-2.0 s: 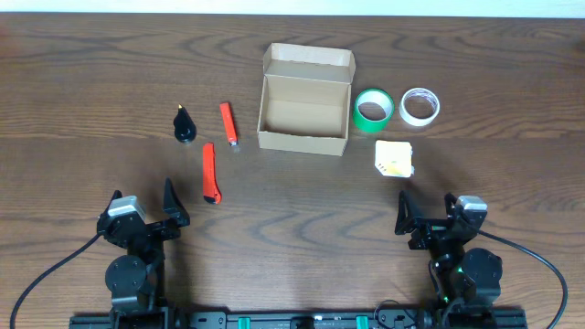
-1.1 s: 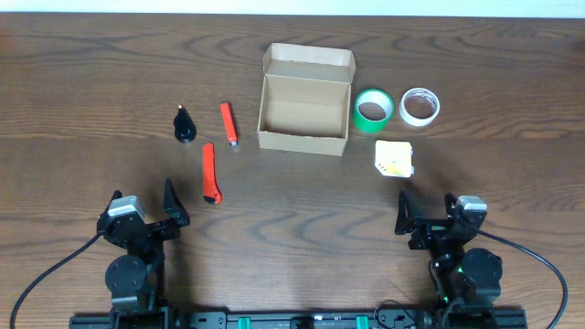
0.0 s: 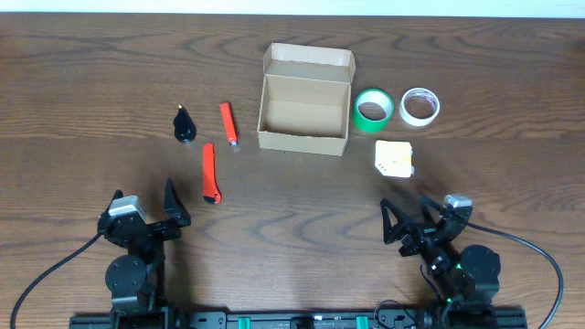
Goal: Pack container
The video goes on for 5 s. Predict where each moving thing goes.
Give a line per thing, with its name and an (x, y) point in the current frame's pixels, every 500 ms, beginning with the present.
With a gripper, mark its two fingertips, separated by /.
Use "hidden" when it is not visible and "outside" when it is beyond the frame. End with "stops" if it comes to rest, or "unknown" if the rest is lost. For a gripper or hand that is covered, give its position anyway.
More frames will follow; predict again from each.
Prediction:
green tape roll: (373, 110) (373, 110) (373, 110) (373, 110) (373, 110) (373, 110) (373, 110) (371, 109) (377, 90) (369, 38) (301, 80)
robot's left gripper: (121, 193)/(168, 182) (135, 201)/(178, 190) (110, 138)/(162, 125) (125, 129)/(174, 127) (130, 135)/(177, 133) stops
robot's right gripper: (385, 201)/(419, 199) (401, 151)/(442, 156) (421, 56)/(460, 66) (408, 65)/(441, 81) (376, 82)/(409, 87) (377, 97)/(407, 100) (376, 111)/(401, 113) (388, 114)/(388, 114) (394, 100)/(394, 100) (379, 31)/(380, 31) (308, 76)/(309, 76)

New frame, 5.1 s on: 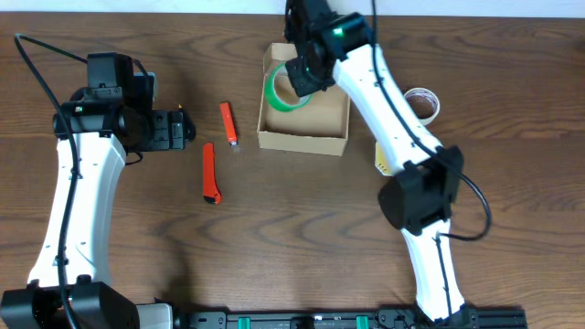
open cardboard box: (305, 100) (302, 102) (302, 102) (305, 99) (309, 95) (326, 92) stops
green tape roll: (288, 88) (282, 99) (284, 106) (287, 106) (290, 104) (304, 106) stops
robot's right gripper: (306, 84)/(306, 84) (299, 94)/(299, 94) (296, 99)/(300, 97) (292, 108)/(311, 100) (303, 101)/(323, 93) (331, 91)/(350, 85) (310, 81)/(333, 69) (454, 44)/(484, 48) (438, 92)/(461, 99) (430, 108)/(447, 114) (431, 107)/(447, 112)

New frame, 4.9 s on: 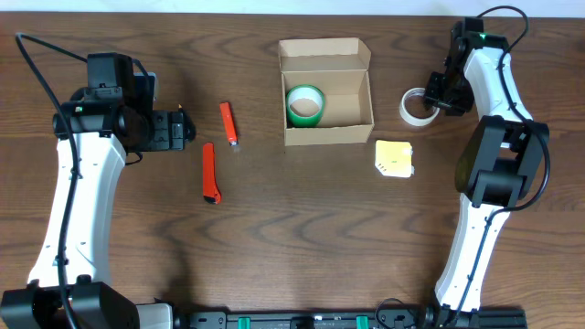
white tape roll: (420, 107) (420, 107) (420, 107) (427, 90) (376, 28) (337, 60) (303, 88) (303, 93) (318, 89) (305, 90) (307, 98)
robot's right gripper: (431, 107)/(447, 113) (430, 109)/(446, 114) (438, 113)/(438, 113) (447, 93)/(447, 93) (390, 23)/(390, 23) (329, 58)/(329, 58) (319, 84)/(319, 84) (319, 85)/(319, 85) (334, 82)/(334, 82) (321, 83)/(321, 83) (313, 95)/(329, 87)

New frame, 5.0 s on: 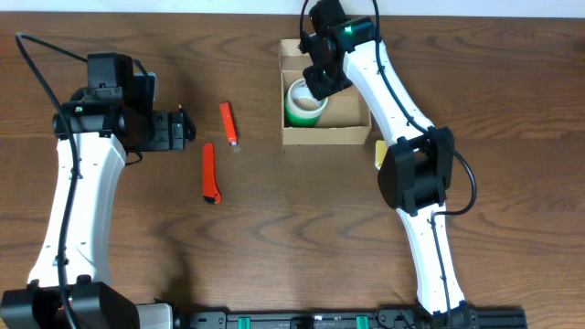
small yellow notepad: (394, 159) (394, 159) (394, 159) (394, 159) (393, 159) (393, 159) (396, 160) (400, 161) (414, 164) (415, 164) (418, 156)
robot's right gripper: (313, 95)/(329, 87) (315, 97)/(335, 88) (402, 27)/(432, 23) (415, 123)/(446, 127) (392, 151)/(431, 156) (373, 155)/(411, 158) (373, 154)/(411, 155) (380, 159)/(419, 157) (397, 158)/(434, 160) (400, 158)/(430, 160) (402, 150)/(431, 153)

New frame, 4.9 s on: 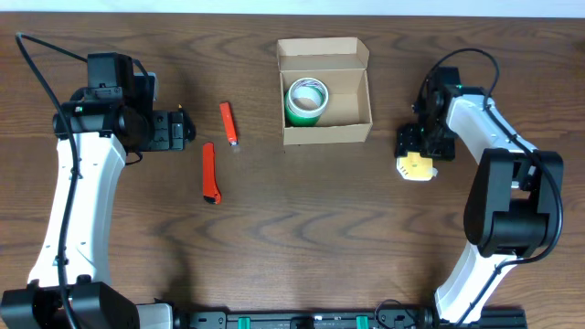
small yellow notepad: (416, 163) (426, 127) (379, 100) (333, 73) (317, 87) (314, 94) (309, 95) stops
robot's right gripper: (401, 153)/(430, 156) (410, 111)/(439, 114) (373, 59)/(402, 57) (307, 60)/(333, 52) (300, 79)/(320, 72) (299, 86)/(318, 79) (291, 88)/(326, 76) (291, 88)/(323, 76) (303, 85)/(303, 85) (289, 92)/(289, 92) (292, 98)/(292, 98)

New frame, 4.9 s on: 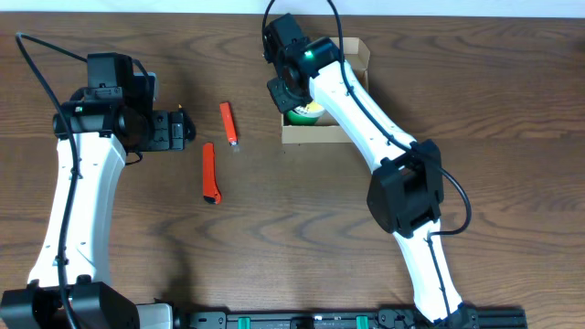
robot's left gripper: (130, 134)/(178, 134) (130, 134)/(178, 134) (130, 134)/(178, 134) (130, 134)/(178, 134) (147, 145)/(188, 139) (169, 160)/(200, 157) (185, 114)/(214, 112) (214, 121)/(237, 118) (222, 127)/(244, 123) (222, 128)/(239, 124) (224, 129)/(232, 127)
robot's right gripper: (290, 98)/(290, 98) (291, 99)/(291, 99) (285, 65)/(286, 65) (431, 6)/(432, 6) (474, 29)/(524, 41) (466, 47)/(515, 58) stops

